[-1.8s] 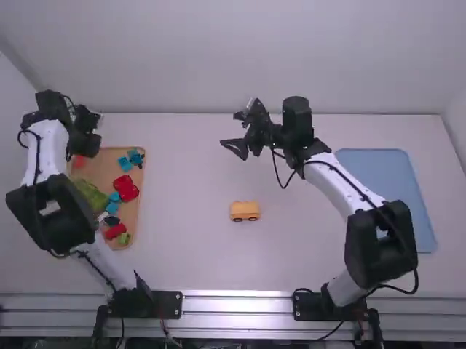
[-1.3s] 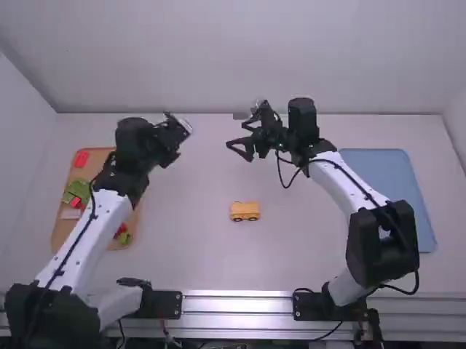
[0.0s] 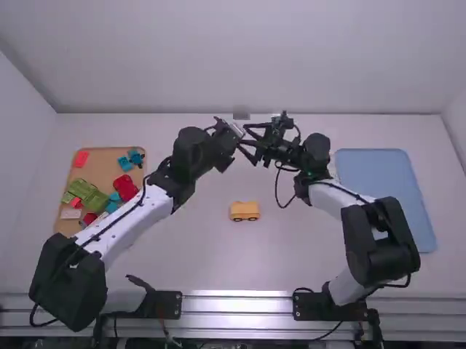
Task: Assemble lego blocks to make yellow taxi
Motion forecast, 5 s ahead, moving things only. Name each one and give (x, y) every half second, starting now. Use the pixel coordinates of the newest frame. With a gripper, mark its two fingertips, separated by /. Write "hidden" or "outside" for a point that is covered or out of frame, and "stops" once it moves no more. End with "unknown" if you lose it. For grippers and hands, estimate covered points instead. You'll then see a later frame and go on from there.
yellow lego roof piece: hidden (236, 137) (237, 137) (243, 145) (238, 151) (233, 153) (231, 157) (224, 179) (215, 205) (212, 214) (212, 214)
robot's left gripper: (234, 133)/(239, 138) (236, 133)/(241, 138) (227, 126)/(250, 148) (218, 135)/(230, 159) (232, 146)/(233, 168) (235, 148)/(237, 161) (236, 151)/(236, 157) (213, 182)/(218, 187) (210, 205)/(211, 213) (207, 209)/(207, 217) (210, 197)/(211, 225)
robot's right gripper: (235, 141)/(244, 127) (236, 136)/(242, 128) (236, 134)/(240, 129) (245, 141)/(245, 134) (239, 152)/(237, 144) (235, 151)/(234, 143) (234, 152)/(234, 135) (256, 138)/(276, 125) (256, 156)/(285, 140) (259, 164)/(287, 148) (261, 165)/(288, 147)

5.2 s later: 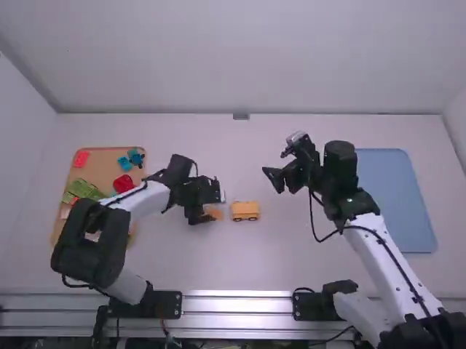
yellow lego roof piece: (213, 214) (211, 214) (211, 214) (212, 212) (213, 207) (228, 205) (241, 204) (242, 204) (245, 208) stops
robot's left gripper: (212, 192)/(214, 219) (207, 190)/(211, 217) (209, 200)/(211, 226) (211, 210)/(212, 217) (212, 205)/(213, 213) (227, 197)/(227, 206) (239, 200)/(240, 208) (240, 201)/(241, 209) (242, 205)/(243, 213) (245, 207)/(245, 215) (244, 205)/(245, 216)
robot's right gripper: (263, 169)/(288, 150) (265, 171)/(286, 157) (258, 189)/(271, 166) (257, 200)/(265, 172) (260, 210)/(267, 181) (250, 221)/(254, 195) (245, 221)/(245, 197) (245, 218)/(245, 204) stops

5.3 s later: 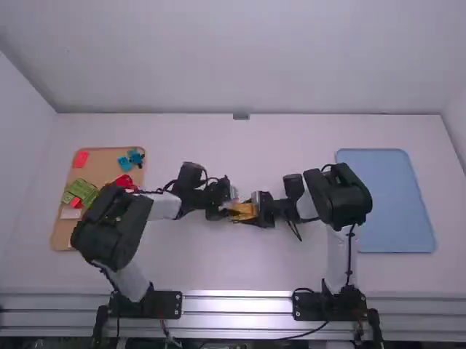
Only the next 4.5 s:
yellow lego roof piece: (242, 209) (251, 195) (350, 152) hidden (382, 214) hidden hidden hidden hidden (382, 214)
yellow wheeled lego car base: (243, 212) (251, 199) (349, 158) (379, 209) (378, 214) hidden hidden hidden hidden (378, 215)
robot's left gripper: (238, 197)/(240, 213) (192, 172)/(210, 188) (166, 182)/(192, 185) (165, 182)/(191, 184) (165, 163)/(194, 169) (147, 147)/(180, 156) (131, 171)/(155, 172) (144, 196)/(155, 196) (149, 199)/(151, 199) (150, 199)/(150, 199)
robot's right gripper: (242, 220)/(242, 205) (248, 208)/(251, 194) (339, 164)/(356, 157) (369, 188)/(398, 197) (350, 166)/(383, 168) (311, 153)/(343, 141) (330, 152)/(357, 150) (342, 160)/(356, 160) (341, 186)/(342, 186) (335, 198)/(335, 198)

